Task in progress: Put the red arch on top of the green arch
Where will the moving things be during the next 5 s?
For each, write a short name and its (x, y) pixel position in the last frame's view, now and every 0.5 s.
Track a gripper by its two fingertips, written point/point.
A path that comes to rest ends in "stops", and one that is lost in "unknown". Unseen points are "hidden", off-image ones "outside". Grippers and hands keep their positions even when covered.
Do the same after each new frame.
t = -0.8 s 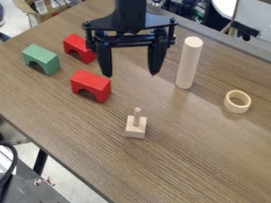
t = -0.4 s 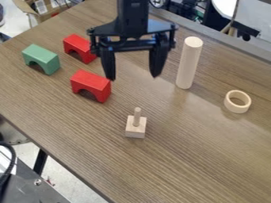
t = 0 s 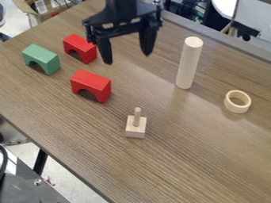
red arch block: (80, 48) (80, 48) (80, 48) (80, 48) (80, 48) (79, 49) (71, 52) (76, 30) (67, 25) (59, 28) (51, 32)
black robot gripper: (109, 64)/(147, 56) (103, 53)/(136, 45) (94, 47)/(122, 38) (80, 47)/(105, 38) (72, 48)/(96, 38) (73, 57)/(93, 45) (72, 64)/(86, 52) (78, 41)/(91, 28) (68, 36)/(82, 22) (60, 39)/(74, 25) (52, 42)/(66, 29)

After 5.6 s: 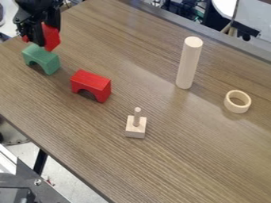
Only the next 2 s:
red arch block: (41, 36) (41, 38) (40, 42) (38, 47) (37, 49)
black robot gripper: (42, 47)/(57, 33) (42, 49)/(57, 36) (41, 52)/(56, 40) (37, 56)/(54, 44) (39, 42)/(59, 26)

